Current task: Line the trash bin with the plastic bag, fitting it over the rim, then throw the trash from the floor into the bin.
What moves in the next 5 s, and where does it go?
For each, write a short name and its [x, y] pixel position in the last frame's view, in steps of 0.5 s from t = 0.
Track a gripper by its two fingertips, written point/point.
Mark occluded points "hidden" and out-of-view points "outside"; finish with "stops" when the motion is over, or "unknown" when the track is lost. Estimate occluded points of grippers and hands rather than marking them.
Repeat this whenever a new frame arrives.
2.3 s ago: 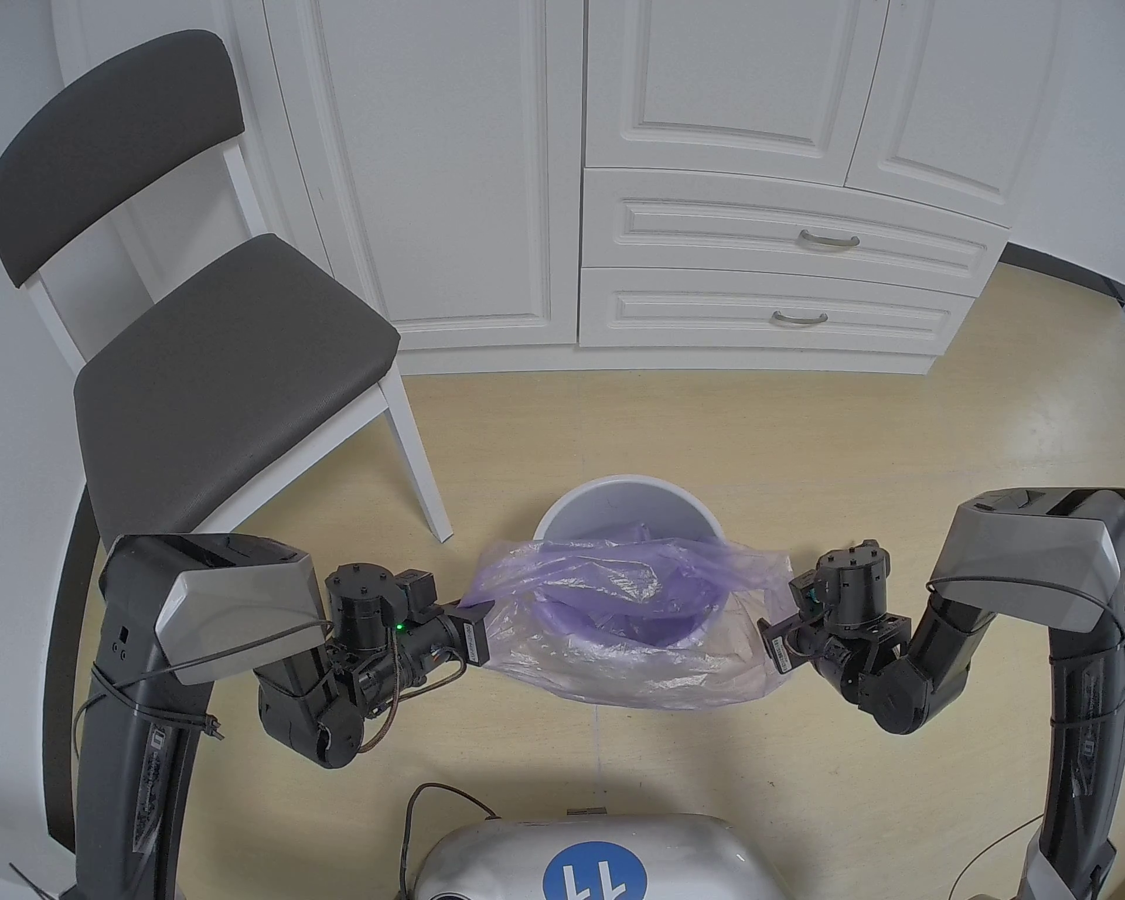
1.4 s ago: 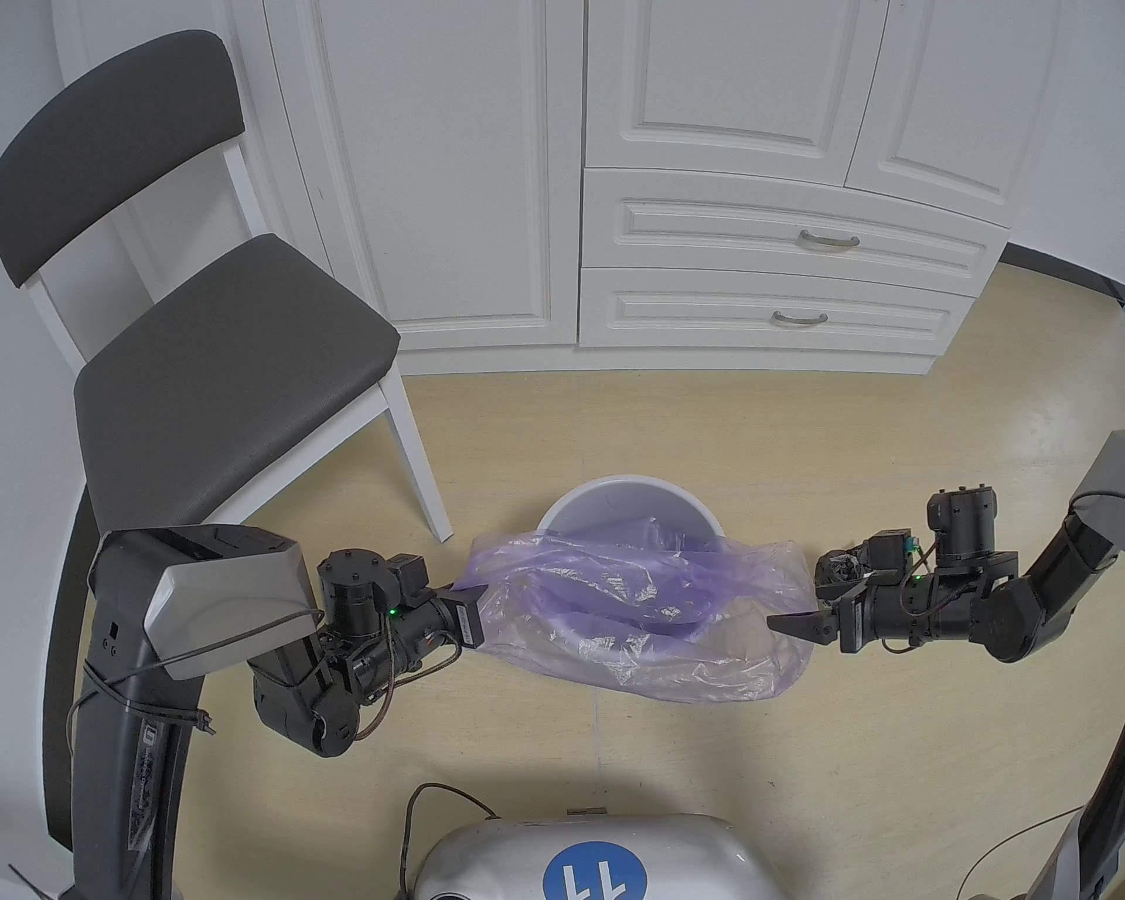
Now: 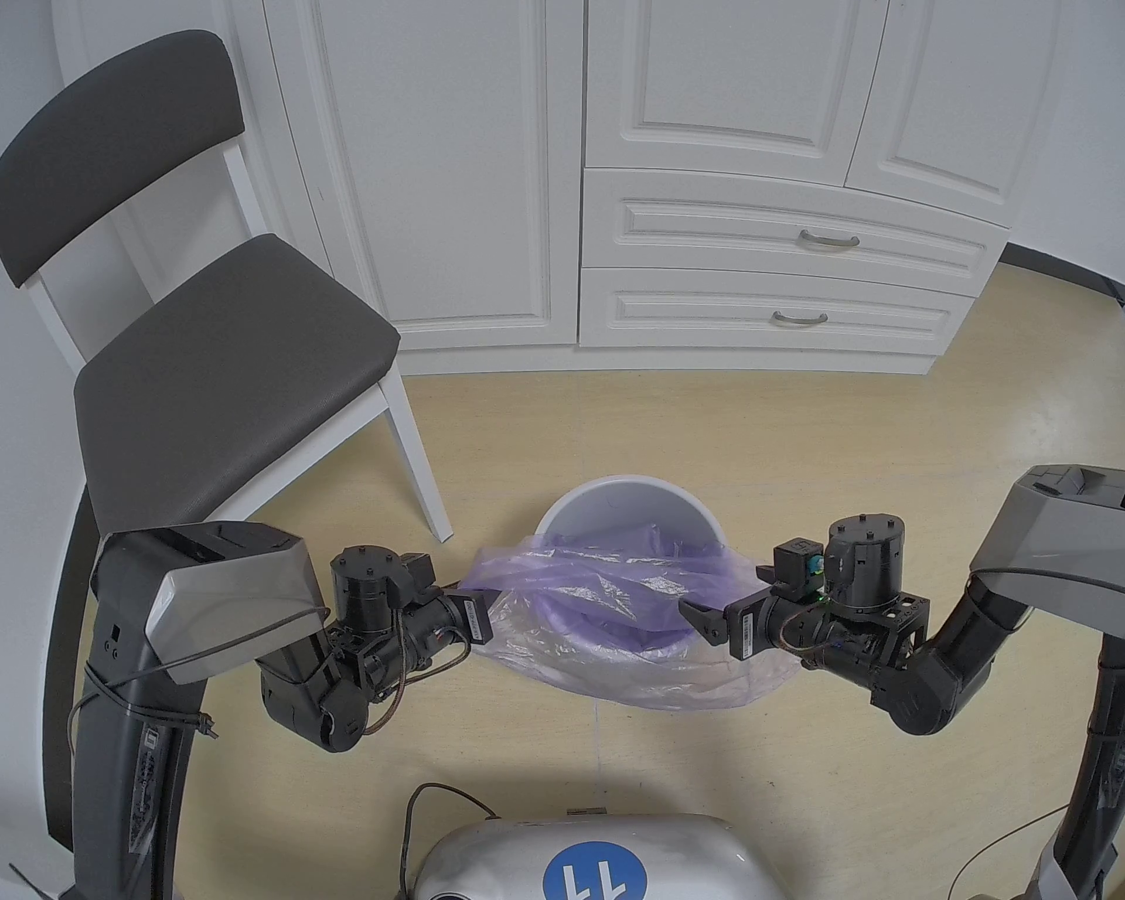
translucent purple plastic bag: [635, 617] [637, 618] [640, 621] [639, 619] [637, 611] [635, 571] [633, 557] [638, 558] stops
robot's left gripper: [477, 585]/[499, 586] [441, 598]/[511, 608] [429, 603]/[504, 618] [428, 599]/[504, 615] [427, 593]/[503, 608] [426, 556]/[504, 564] [432, 541]/[511, 546] [440, 545]/[520, 551] [450, 547]/[532, 554] [454, 546]/[538, 553] [466, 546]/[553, 556]
robot's right gripper: [685, 603]/[758, 572] [687, 592]/[758, 560] [693, 611]/[742, 543] [679, 623]/[720, 553] [689, 561]/[693, 556] [670, 472]/[673, 471] [661, 451]/[664, 450] [637, 430]/[709, 430] [648, 480]/[720, 468] [670, 502]/[741, 480] [708, 520]/[782, 508]

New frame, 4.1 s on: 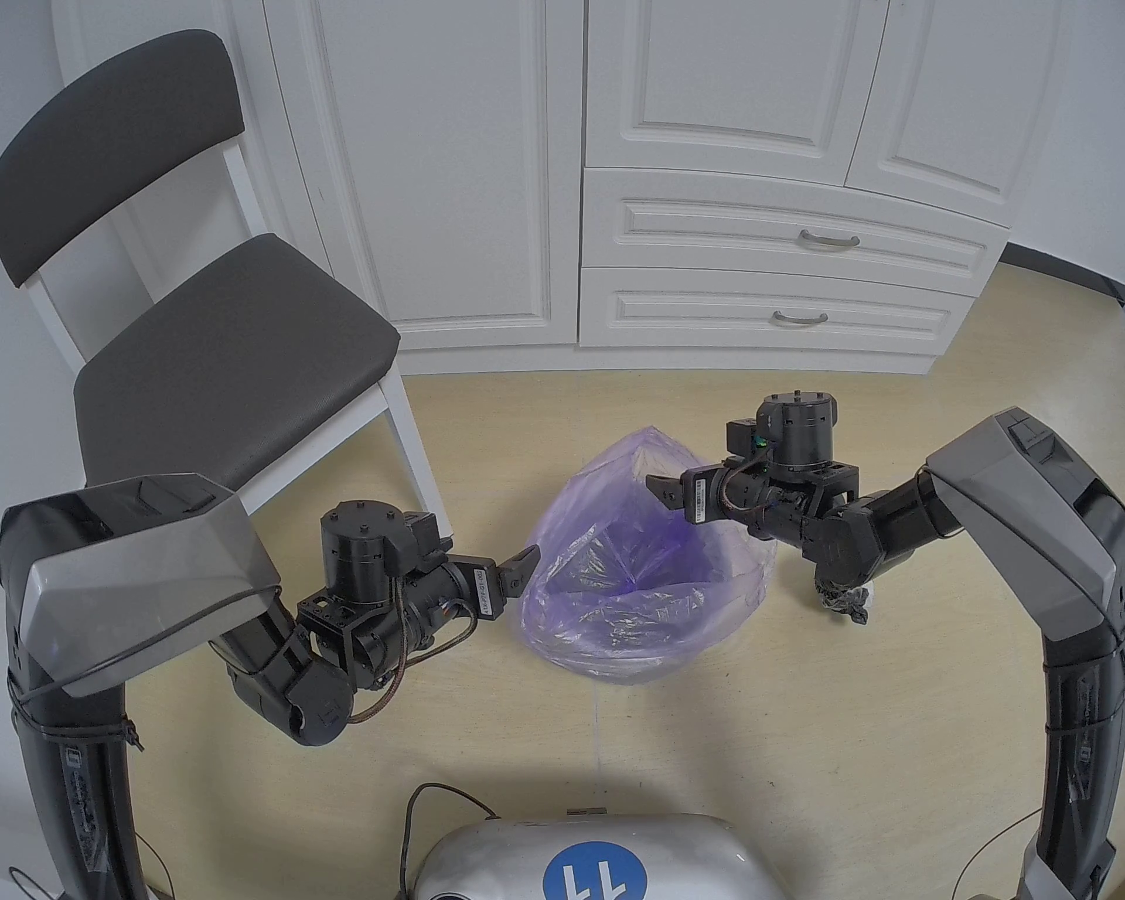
robot's left gripper: [452, 548]/[534, 555] [454, 546]/[539, 554] [468, 546]/[556, 556] [460, 536]/[554, 545] [460, 524]/[556, 532] [462, 525]/[559, 534] [462, 523]/[559, 531] [469, 526]/[567, 533] [492, 502]/[589, 506] [523, 503]/[617, 512] [492, 511]/[579, 524]
robot's right gripper: [651, 481]/[723, 466] [674, 510]/[745, 488] [715, 522]/[791, 512] [762, 506]/[843, 497] [780, 492]/[860, 477] [783, 483]/[862, 469] [785, 488]/[865, 475] [782, 492]/[861, 478] [771, 498]/[850, 487] [738, 506]/[813, 505] [731, 510]/[800, 518]

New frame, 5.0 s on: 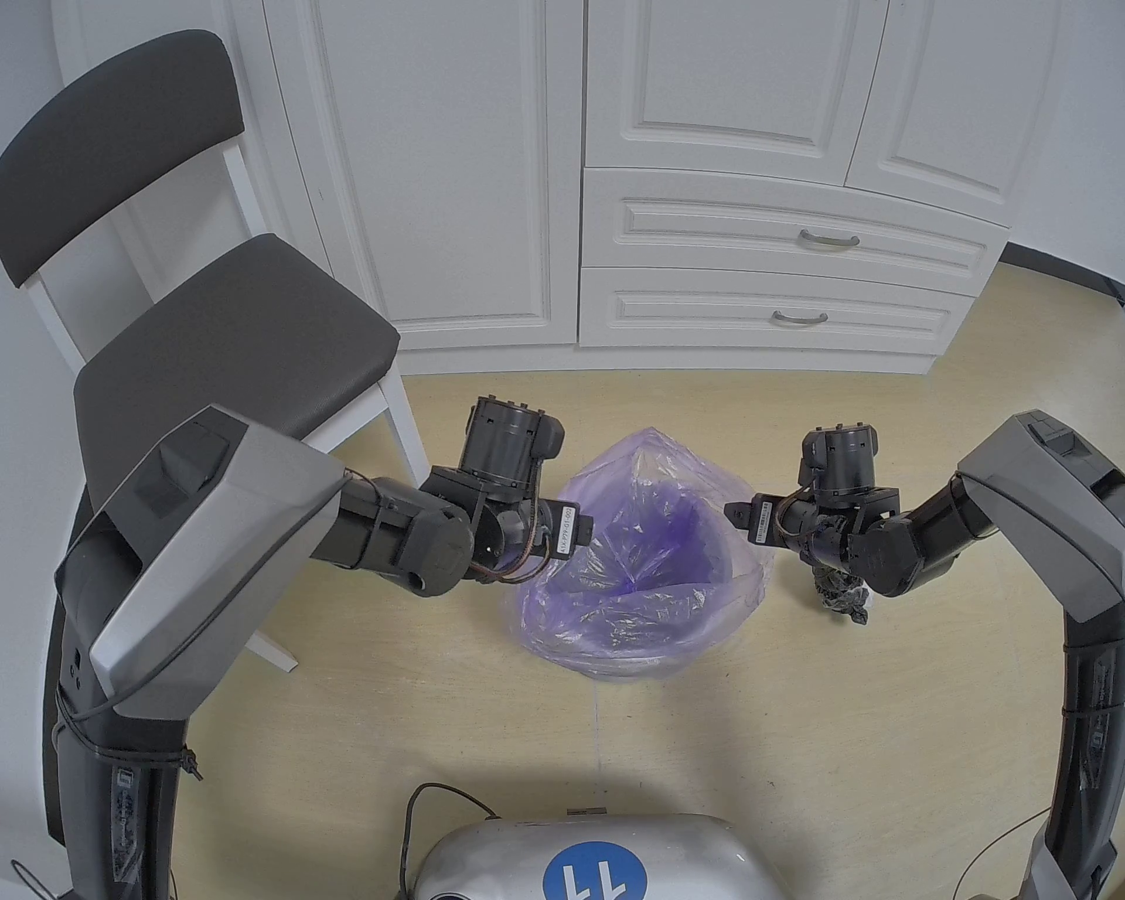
translucent purple plastic bag: [643, 559] [635, 550] [632, 547] [629, 550] [626, 557] [623, 572] [620, 583] [618, 580] [613, 581] stops
robot's left gripper: [492, 511]/[579, 524] [452, 491]/[534, 497] [459, 490]/[538, 487] [456, 495]/[533, 489] [450, 498]/[528, 493] [446, 515]/[521, 512] [434, 541]/[509, 540] [424, 510]/[503, 507] [429, 508]/[516, 508] [461, 516]/[555, 521] [489, 553]/[582, 564]
robot's right gripper: [731, 510]/[800, 518] [731, 503]/[797, 515] [728, 496]/[791, 514] [726, 500]/[785, 522] [725, 507]/[784, 528] [726, 520]/[785, 542] [730, 560]/[791, 578] [743, 536]/[808, 550] [686, 562]/[762, 568] [628, 689]/[709, 665] [625, 697]/[708, 670]

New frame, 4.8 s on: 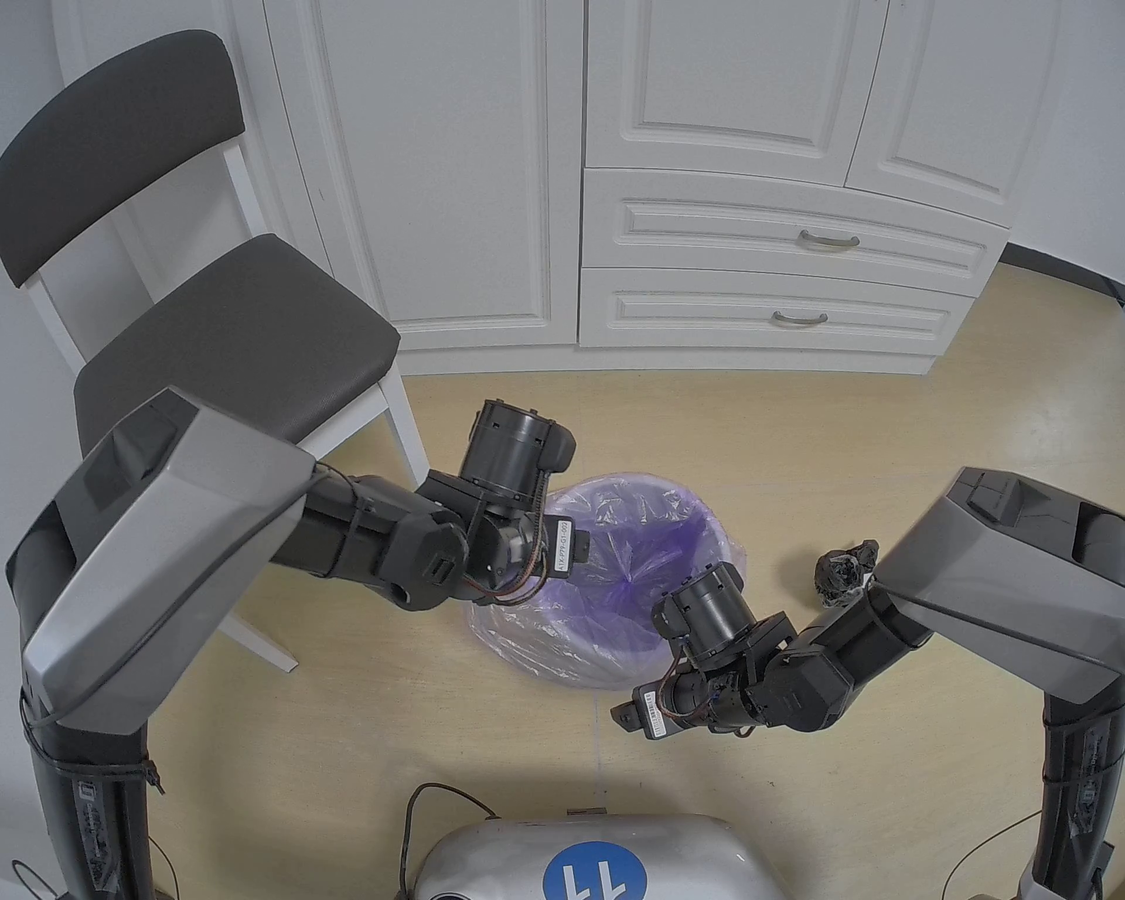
robot's left gripper: [482, 537]/[576, 545] [487, 573]/[575, 590] [481, 594]/[567, 613] [467, 628]/[553, 649] [464, 631]/[546, 646] [455, 606]/[534, 608] [445, 625]/[526, 631] [440, 620]/[522, 625] [428, 605]/[511, 608] [423, 588]/[505, 589] [435, 575]/[516, 574]
robot's right gripper: [619, 713]/[700, 685] [662, 636]/[745, 616] [650, 632]/[728, 612] [687, 660]/[760, 630] [686, 670]/[757, 642] [687, 659]/[758, 632] [721, 649]/[789, 615] [742, 597]/[807, 582] [719, 567]/[777, 579] [709, 598]/[768, 609] [706, 601]/[764, 611]

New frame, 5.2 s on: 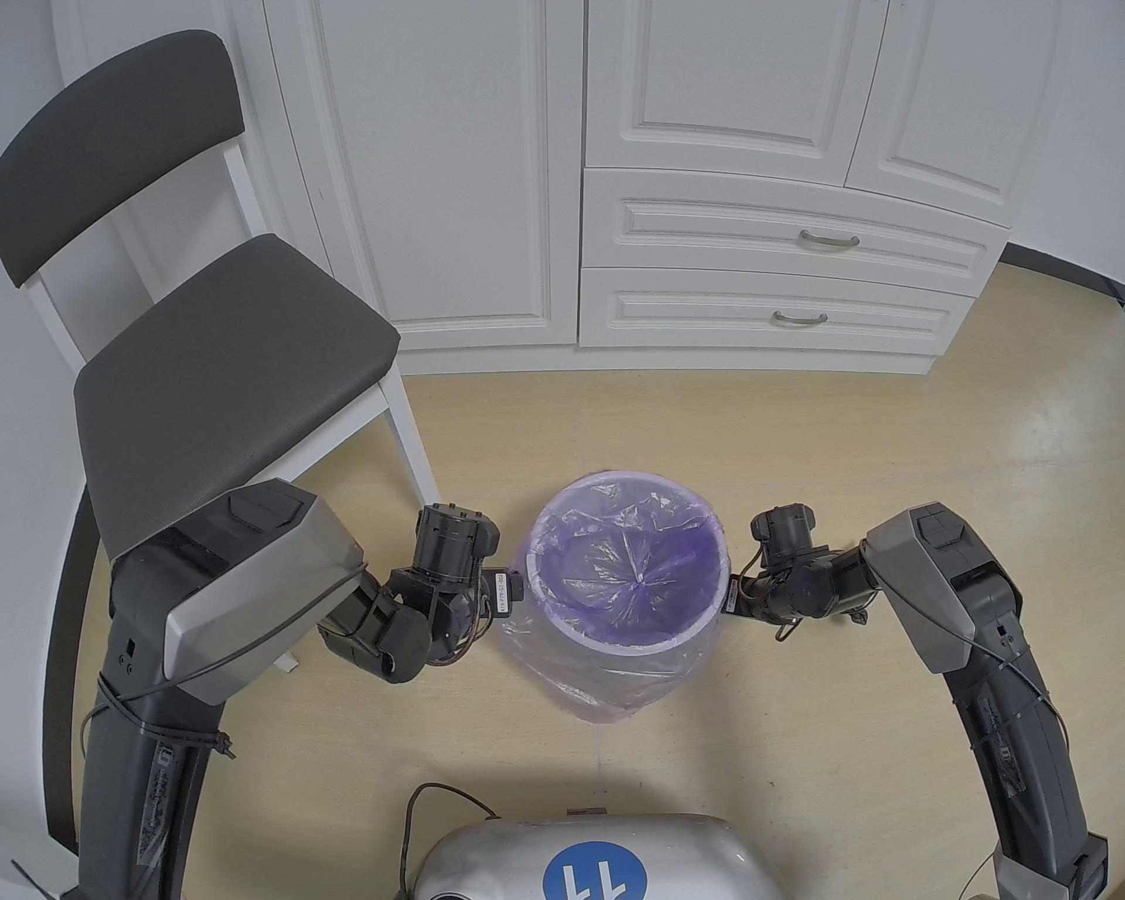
robot's left gripper: [435, 581]/[514, 579] [458, 570]/[529, 565] [454, 584]/[521, 580] [445, 585]/[513, 588] [439, 596]/[506, 601] [430, 596]/[497, 601] [418, 584]/[489, 590] [381, 601]/[459, 611] [350, 617]/[437, 629] [329, 581]/[421, 590] [310, 547]/[408, 558]
robot's right gripper: [708, 600]/[767, 611] [711, 589]/[769, 603] [711, 588]/[769, 603] [710, 604]/[769, 616] [712, 617]/[772, 628] [712, 614]/[772, 625] [726, 593]/[785, 604] [775, 569]/[836, 569] [804, 539]/[866, 539] [841, 507]/[898, 509] [849, 513]/[903, 519]

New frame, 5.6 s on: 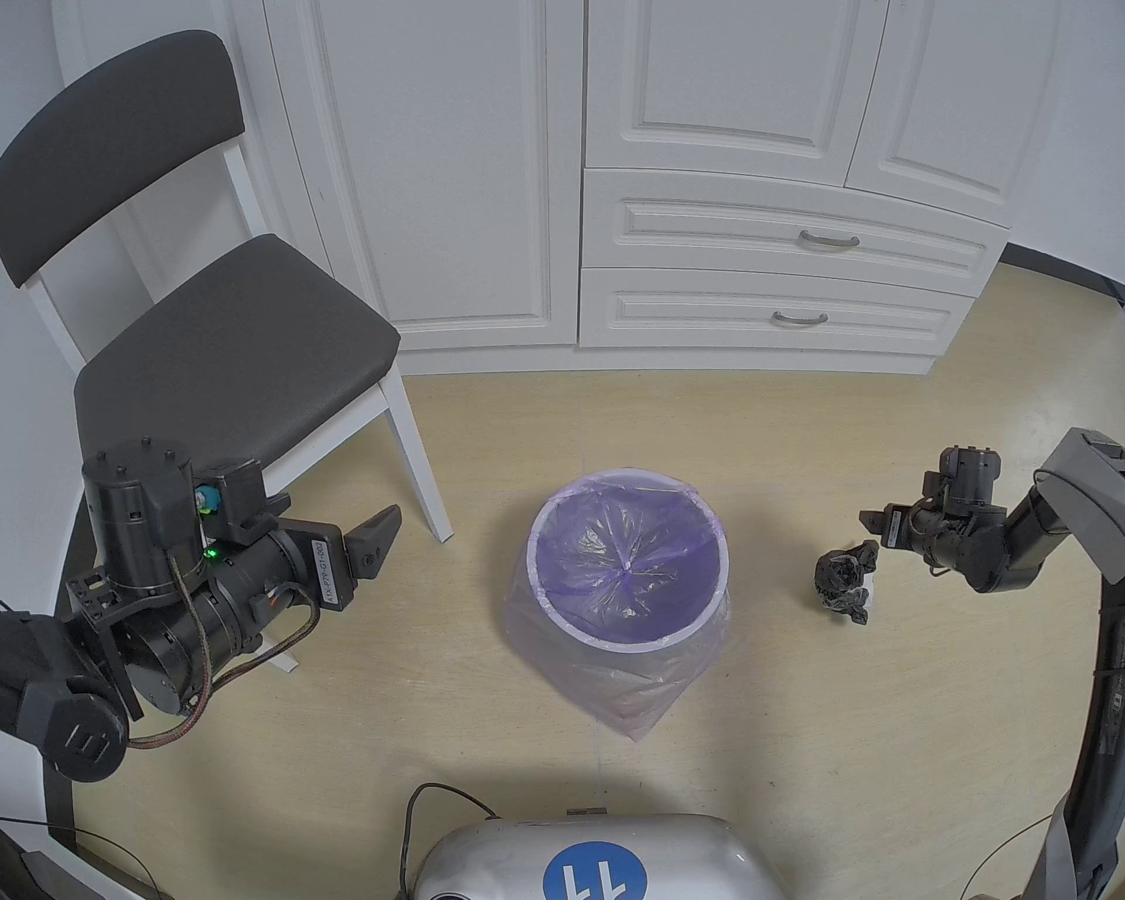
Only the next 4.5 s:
robot's left gripper: [290, 506]/[394, 518] [255, 466]/[365, 479] [216, 464]/[327, 489] [149, 498]/[251, 532] [123, 486]/[222, 513] [114, 469]/[214, 498] [122, 475]/[223, 508] stops
robot's right gripper: [866, 515]/[923, 521] [902, 538]/[962, 550] [943, 588]/[1008, 593] [992, 598]/[1056, 601] [926, 486]/[995, 506] [880, 500]/[944, 520] [856, 532]/[914, 551] [841, 540]/[894, 565] [833, 546]/[881, 577] [831, 553]/[874, 582]

